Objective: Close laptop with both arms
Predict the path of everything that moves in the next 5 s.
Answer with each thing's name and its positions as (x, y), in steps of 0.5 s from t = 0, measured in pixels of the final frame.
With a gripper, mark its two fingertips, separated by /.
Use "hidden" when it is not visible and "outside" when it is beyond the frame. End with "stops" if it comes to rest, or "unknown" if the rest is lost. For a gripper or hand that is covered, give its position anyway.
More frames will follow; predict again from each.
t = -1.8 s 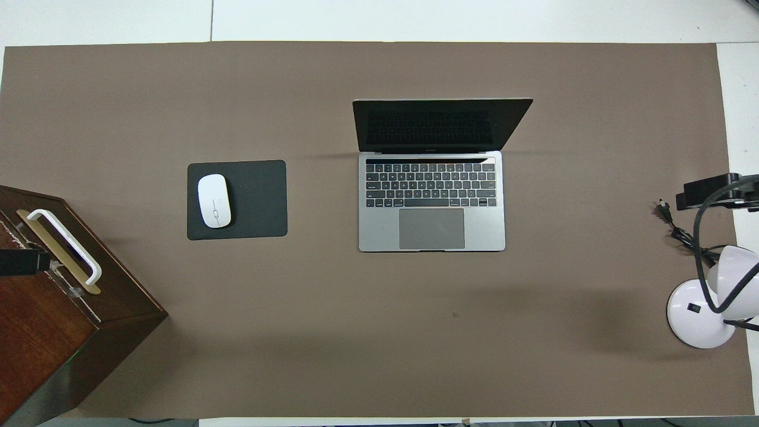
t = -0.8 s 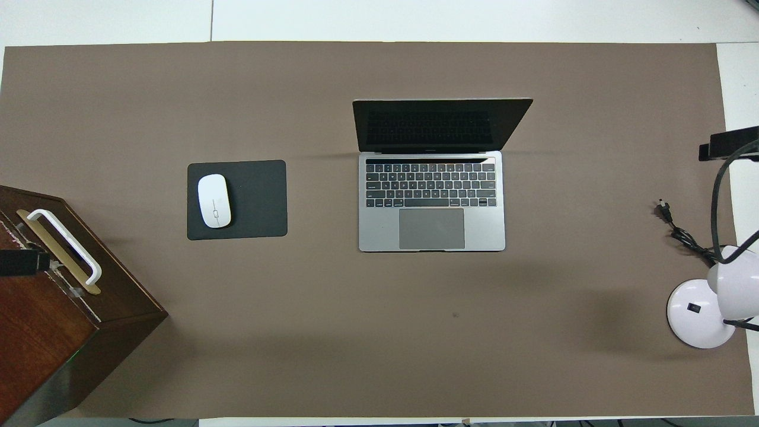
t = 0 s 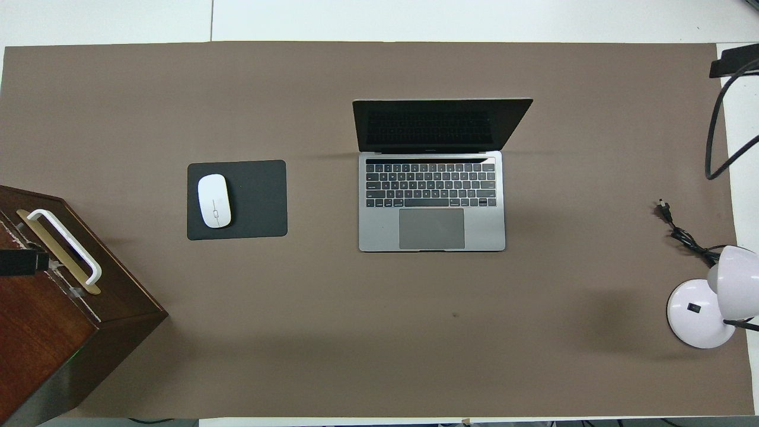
robot's left gripper: (38, 261)/outside (38, 261)/outside (54, 256)/outside (43, 259)/(40, 259) (75, 231)/(74, 231) (184, 209)/(183, 209) (246, 202)/(245, 202) (308, 205)/(308, 204) (346, 205)/(346, 205) (366, 210)/(366, 210) (369, 225)/(369, 225)
robot's right gripper: outside/(718, 67) outside/(697, 12) outside outside outside outside (471, 37)/(470, 37) (475, 34)/(475, 34) (427, 48)/(426, 48) (430, 52)/(430, 52) (447, 66)/(447, 66)

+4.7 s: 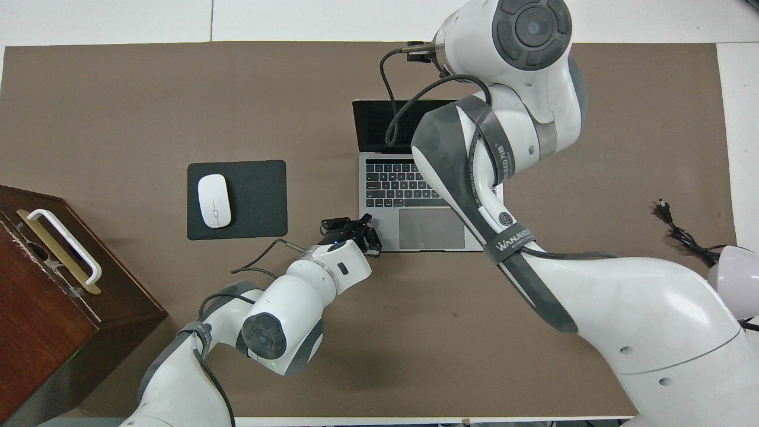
silver laptop: (435, 174) (435, 174) (435, 175) (435, 177) (435, 186) (433, 196) stops
robot's left gripper: (369, 216)/(369, 216) (372, 227)/(371, 227) (377, 236)/(377, 236) (374, 240)/(374, 240) stops
robot's right gripper: (437, 55)/(437, 55) (453, 74)/(453, 74) (469, 85)/(468, 85) (461, 99)/(460, 99) (444, 119)/(444, 119) (439, 142)/(438, 142) (448, 171)/(448, 171) (454, 190)/(454, 190) (452, 195)/(451, 195) stops

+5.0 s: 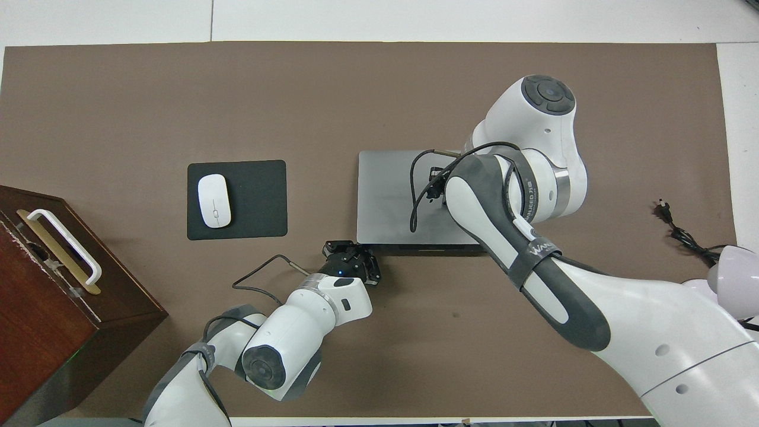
robot's left gripper: (371, 239)/(371, 239) (371, 239)/(370, 239) (371, 239)/(370, 239) (371, 239)/(370, 239) (368, 236)/(367, 236) (348, 229)/(348, 229) (321, 236)/(320, 236) (296, 251)/(295, 251) (246, 249)/(245, 249) (174, 238)/(151, 235) (124, 226)/(69, 228)
robot's right gripper: (446, 198)/(446, 198) (446, 198)/(445, 198) (445, 199)/(445, 199) (445, 192)/(445, 192) (462, 143)/(462, 143) (564, 45)/(539, 43) (670, 33)/(613, 36) (723, 100)/(663, 103) (743, 160)/(680, 161) (728, 160)/(664, 162) (717, 153)/(651, 158)

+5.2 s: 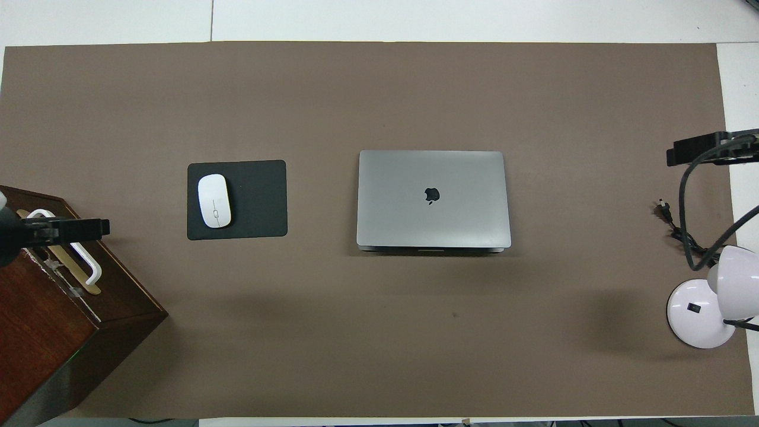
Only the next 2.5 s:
robot's left gripper: (101, 225)/(43, 228) (46, 205)/outside (59, 203)/outside (93, 198)/(30, 196) stops
robot's right gripper: (739, 154)/(672, 157) (758, 158)/(690, 159) (745, 166)/(678, 168) (752, 167)/(684, 169) (758, 168)/(689, 170) outside/(690, 172)

